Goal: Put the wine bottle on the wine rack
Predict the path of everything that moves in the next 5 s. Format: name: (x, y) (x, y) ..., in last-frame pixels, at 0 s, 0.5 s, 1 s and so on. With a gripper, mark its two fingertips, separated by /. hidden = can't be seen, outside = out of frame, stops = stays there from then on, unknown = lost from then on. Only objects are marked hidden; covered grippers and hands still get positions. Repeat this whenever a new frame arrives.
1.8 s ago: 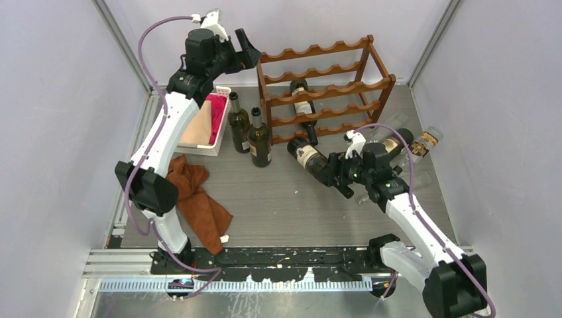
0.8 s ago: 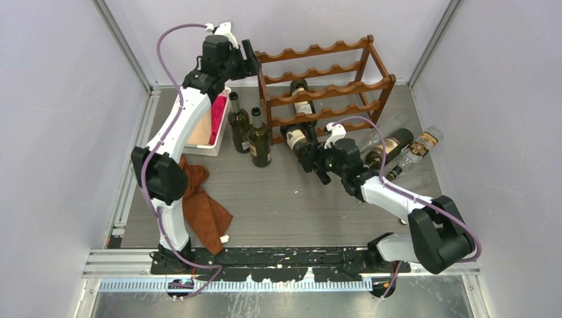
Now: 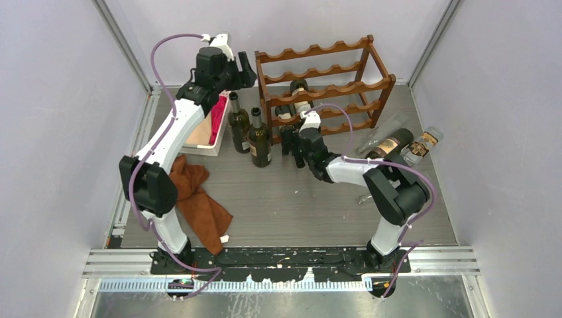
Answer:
dark wine bottle with cream label: (288, 131) (284, 125) (283, 123) (283, 122) (283, 122) (283, 122) stops
robot's left gripper: (236, 77)/(255, 75) (227, 85)/(247, 83) (221, 90)/(242, 88) (218, 94)/(242, 93) (218, 98)/(239, 96) (218, 94)/(239, 91) (227, 78)/(246, 74) (242, 70)/(255, 66) (249, 69)/(263, 67) (253, 75)/(265, 74) (255, 75)/(265, 74)
robot's right gripper: (284, 141)/(303, 140) (278, 132)/(299, 130) (277, 130)/(300, 126) (278, 140)/(299, 133) (285, 153)/(299, 151) (286, 147)/(295, 146) (287, 144)/(294, 145) stops

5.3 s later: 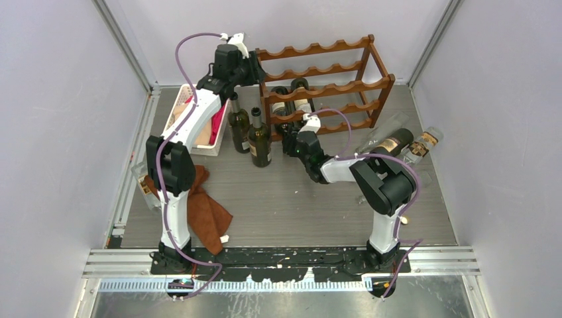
robot's left gripper: (255, 75)/(265, 74) (256, 75)/(266, 74) (255, 75)/(266, 75) (246, 71)/(262, 70) (230, 72)/(249, 72) (218, 113)/(237, 111) (227, 153)/(239, 152) (272, 182)/(283, 196) (294, 180)/(307, 198) (300, 173)/(315, 190) (305, 175)/(320, 190)
robot's right gripper: (283, 141)/(290, 142) (283, 140)/(290, 141) (282, 138)/(289, 138) (279, 137)/(292, 137) (275, 141)/(294, 140) (287, 155)/(307, 146) (338, 155)/(362, 143) (353, 154)/(375, 162) (367, 154)/(387, 170) (368, 150)/(389, 166) (373, 147)/(392, 162)

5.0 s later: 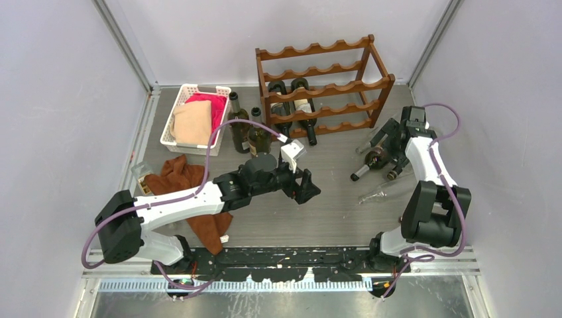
dark wine bottle with gold label: (385, 151) (385, 151) (386, 154) (388, 155) (392, 152) (393, 150) (390, 146) (378, 142) (364, 150) (358, 161) (353, 163)
robot's left gripper: (305, 175)/(320, 190) (305, 174)/(321, 189) (306, 175)/(321, 189) (309, 173)/(324, 187) (311, 173)/(326, 188) (314, 172)/(328, 187) (316, 170)/(331, 184) (322, 157)/(337, 159) (323, 158)/(336, 143) (321, 165)/(335, 143) (325, 158)/(338, 135)
robot's right gripper: (374, 147)/(392, 162) (374, 150)/(391, 164) (372, 153)/(389, 168) (373, 156)/(388, 171) (381, 148)/(395, 165) (384, 147)/(397, 166) (382, 140)/(396, 159) (368, 137)/(382, 150) (356, 157)/(369, 162) (350, 169)/(362, 169) (345, 173)/(357, 170)

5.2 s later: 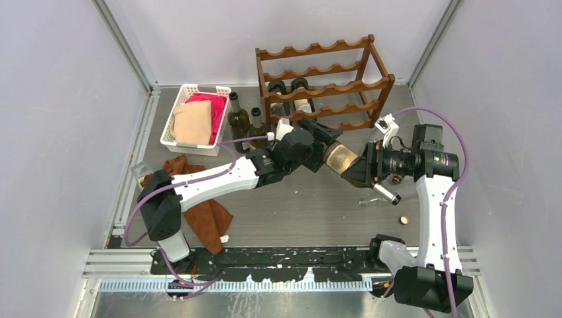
dark wine bottle with gold label: (351, 164) (351, 161) (349, 160) (339, 147) (339, 147) (340, 146) (343, 141) (350, 127) (360, 112) (368, 106) (359, 125)
robot's left gripper: (329, 155)/(340, 132) (332, 144)/(339, 127) (332, 136)/(340, 122) (322, 126)/(329, 111) (322, 126)/(329, 111) (323, 125)/(330, 110) (325, 125)/(332, 110) (326, 121)/(333, 102) (332, 114)/(343, 97) (328, 114)/(346, 109) (298, 91)/(316, 96)
robot's right gripper: (343, 174)/(354, 169) (343, 169)/(356, 162) (345, 174)/(361, 165) (347, 182)/(365, 172) (351, 175)/(362, 169) (351, 173)/(360, 168) (351, 172)/(357, 169) (355, 164)/(361, 163) (366, 144)/(373, 144) (371, 137)/(378, 138) (366, 161)/(374, 161)

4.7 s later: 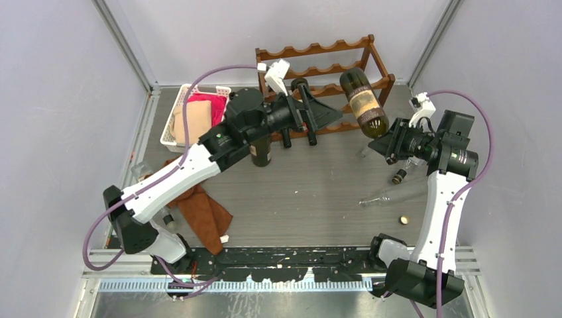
dark wine bottle with gold label: (367, 111) (354, 132) (343, 152) (347, 146) (342, 141) (337, 133) (332, 124) (333, 119) (333, 114) stops
robot's left gripper: (322, 111)/(340, 111) (285, 86)/(304, 90) (258, 78)/(277, 78) (248, 79)/(267, 77) (246, 76)/(265, 73) (242, 76)/(260, 71) (237, 73)/(253, 65) stops
robot's right gripper: (370, 144)/(377, 144) (364, 170)/(371, 170) (350, 178)/(358, 178) (348, 169)/(356, 171) (341, 163)/(348, 165) (338, 157)/(345, 159) (335, 148)/(342, 148) (334, 142)/(342, 141) (335, 133)/(342, 132) (333, 132)/(344, 131) (332, 131)/(348, 130)

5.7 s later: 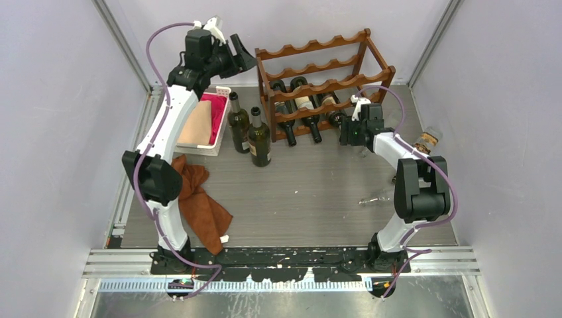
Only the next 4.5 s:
dark wine bottle with gold label: (334, 112) (334, 112) (333, 111) (331, 108) (330, 106) (329, 105) stops
robot's left gripper: (242, 68)/(258, 62) (253, 74)/(266, 72) (258, 77)/(269, 76) stops
robot's right gripper: (340, 140)/(354, 139) (342, 139)/(351, 138) (343, 137)/(351, 137) (341, 134)/(349, 133) (341, 133)/(348, 132) (340, 136)/(347, 133) (339, 136)/(347, 133) (337, 135)/(345, 133) (335, 134)/(342, 132) (333, 131)/(343, 129)

